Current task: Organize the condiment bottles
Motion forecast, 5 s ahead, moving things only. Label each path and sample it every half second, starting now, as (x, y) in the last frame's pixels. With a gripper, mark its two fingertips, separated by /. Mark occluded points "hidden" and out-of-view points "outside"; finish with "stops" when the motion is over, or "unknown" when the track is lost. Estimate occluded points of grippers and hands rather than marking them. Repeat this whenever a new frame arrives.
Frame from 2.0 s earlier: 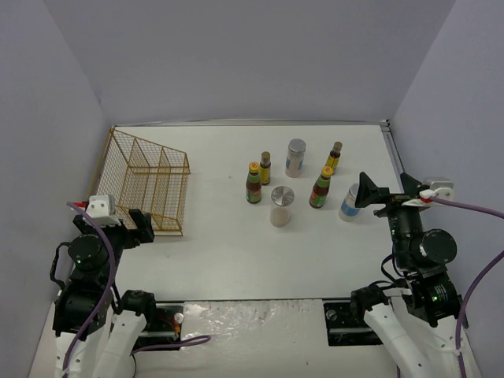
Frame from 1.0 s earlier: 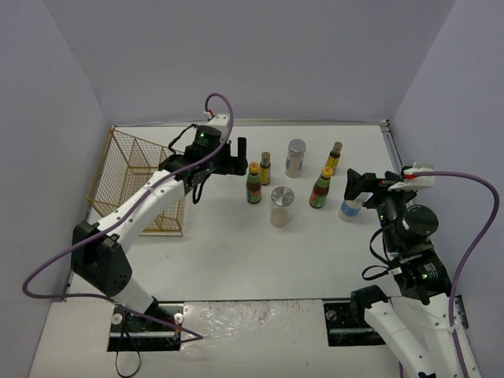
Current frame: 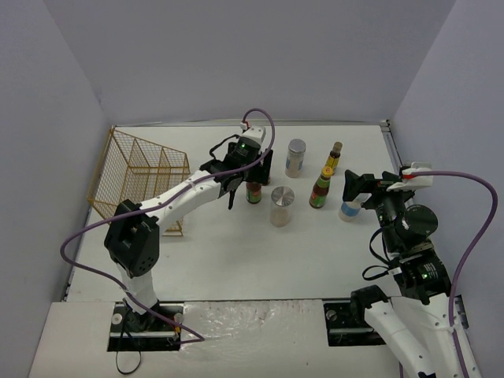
green-label sauce bottle with yellow cap: (254, 184) (254, 184) (250, 186) (225, 172) (170, 140) (120, 137) (110, 141) (118, 157) (124, 163) (126, 166) (128, 169)
robot's left gripper: (248, 169)/(268, 173) (251, 168)/(267, 172) (255, 170)/(261, 171) (240, 166)/(248, 169) (153, 110)/(163, 109) (108, 111)/(117, 109) (101, 121)/(110, 119) (107, 138)/(115, 135) (111, 145)/(118, 141) (116, 152)/(122, 148) (112, 153)/(128, 144)
robot's right gripper: (347, 170)/(380, 171) (347, 171)/(380, 171) (346, 172)/(379, 172) (346, 173)/(379, 173) (343, 174)/(376, 173) (340, 174)/(372, 173) (341, 176)/(373, 174) (340, 180)/(372, 177) stops

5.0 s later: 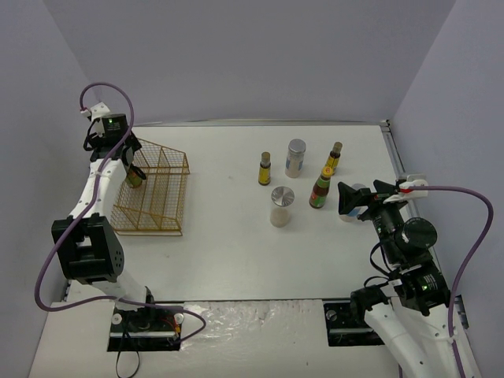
green-label sauce bottle with yellow cap: (320, 188) (320, 188) (320, 188) (320, 188) (319, 187) (313, 176) (250, 167) (230, 202) stops
robot's left gripper: (112, 153)/(128, 143) (112, 152)/(138, 137) (152, 167)/(180, 165) (154, 192)/(181, 194) (150, 192)/(179, 193) (149, 191)/(177, 191) (148, 191)/(176, 191) (148, 191)/(176, 190) (157, 191)/(183, 191) (195, 191)/(220, 194) (217, 191)/(242, 196)
robot's right gripper: (340, 182)/(372, 180) (340, 184)/(371, 182) (325, 168)/(355, 170) (315, 176)/(338, 179) (317, 176)/(327, 177) (311, 170)/(321, 169) (253, 152)/(262, 147) (220, 193)/(227, 186) (218, 198)/(231, 185) (258, 180)/(285, 162) (292, 189)/(323, 175)

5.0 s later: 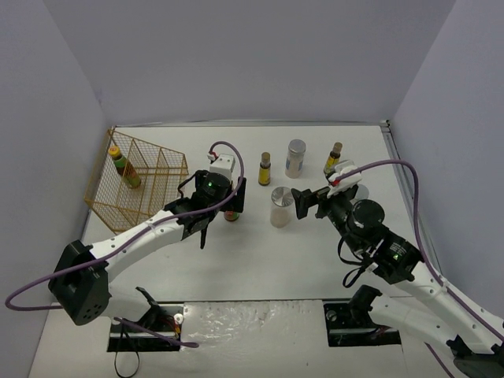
green-label sauce bottle with yellow cap: (230, 202) (230, 202) (208, 198) (141, 174) (98, 163) (109, 179) (118, 190) (121, 192) stops
robot's left gripper: (217, 191)/(242, 196) (228, 187)/(234, 188) (212, 184)/(220, 185) (117, 134)/(127, 131) (82, 143)/(91, 138) (100, 164)/(108, 160) (107, 175)/(114, 170) (105, 180)/(117, 172) (98, 182)/(123, 165) (133, 173)/(161, 164) (225, 165)/(249, 174)
robot's right gripper: (292, 189)/(323, 175) (292, 192)/(322, 178) (294, 192)/(324, 178) (293, 192)/(324, 178) (292, 194)/(322, 179) (291, 196)/(321, 182) (290, 198)/(319, 183) (290, 199)/(319, 184) (288, 199)/(317, 184) (283, 200)/(311, 186) (282, 195)/(310, 184)

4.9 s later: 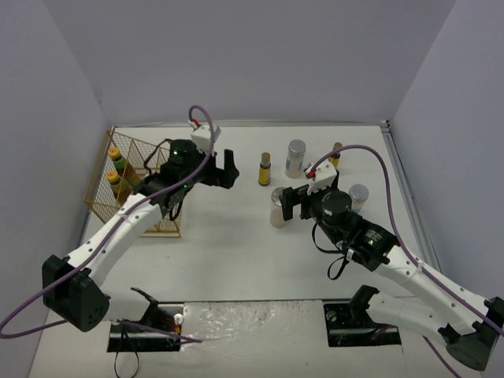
small yellow-label bottle: (265, 169) (265, 169) (265, 169) (265, 169) (265, 169) (261, 172) (206, 148) (172, 159) (170, 166) stops
robot's left gripper: (215, 165)/(240, 172) (249, 154)/(271, 163) (248, 166)/(269, 177) (252, 160)/(274, 172) (259, 153)/(278, 161) (265, 161)/(269, 163) (207, 138)/(213, 139) (164, 150)/(170, 149) (169, 156)/(175, 155) (167, 156)/(177, 155) (158, 151)/(185, 146)
robot's right gripper: (281, 195)/(309, 184) (292, 196)/(321, 186) (297, 198)/(326, 188) (297, 198)/(327, 189) (300, 198)/(329, 189) (300, 199)/(330, 189) (299, 199)/(329, 189) (294, 200)/(323, 190) (294, 202)/(323, 192) (292, 203)/(321, 192) (302, 174)/(331, 171)

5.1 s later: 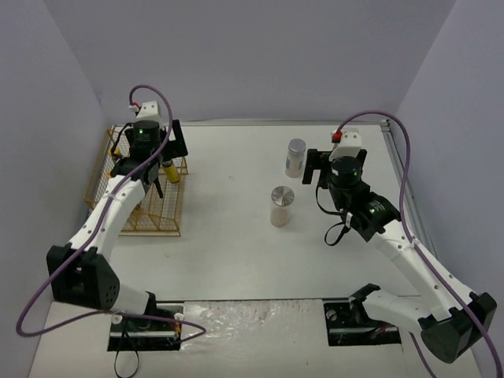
small yellow-label bottle: hidden (333, 159) (333, 159) (332, 156) (321, 147) (249, 177) (221, 201) (218, 209) stops
robot's left gripper: (156, 148)/(183, 143) (146, 176)/(176, 176) (140, 194)/(170, 194) (138, 194)/(168, 193) (137, 194)/(167, 193) (133, 194)/(164, 192) (134, 195)/(164, 193) (141, 194)/(171, 193) (181, 198)/(208, 199) (210, 200)/(235, 203) (217, 201)/(223, 201)
robot's right gripper: (308, 165)/(338, 165) (326, 143)/(350, 148) (330, 146)/(343, 148) (333, 148)/(339, 148) (318, 120)/(325, 119) (235, 160)/(240, 155) (209, 202)/(212, 197) (210, 210)/(219, 197) (248, 192)/(271, 170) (286, 192)/(316, 176) (287, 192)/(317, 176)

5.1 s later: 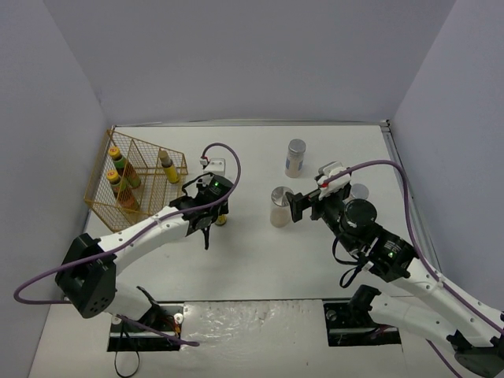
small yellow-label bottle: (218, 209) (189, 176) (161, 172) (165, 185) stops
clear jar with silver lid: (281, 207) (281, 207) (281, 207) (281, 207) (281, 207) (281, 207) (281, 207) (281, 207) (273, 203) (231, 182) (188, 161)
robot's left gripper: (217, 201)/(223, 201) (180, 167)/(187, 166) (157, 162)/(164, 161) (162, 175)/(170, 173) (153, 172)/(181, 166) (220, 174)/(245, 182) (272, 192)/(292, 208) (281, 191)/(301, 207) (281, 198)/(295, 208) (264, 194)/(279, 205) (184, 149)/(205, 152)
robot's right gripper: (287, 192)/(317, 176) (287, 193)/(317, 177) (289, 193)/(319, 177) (289, 195)/(318, 179) (288, 194)/(318, 181) (303, 187)/(335, 179) (325, 186)/(359, 182) (330, 189)/(365, 185) (330, 189)/(365, 185) (330, 189)/(365, 185) (326, 189)/(361, 184)

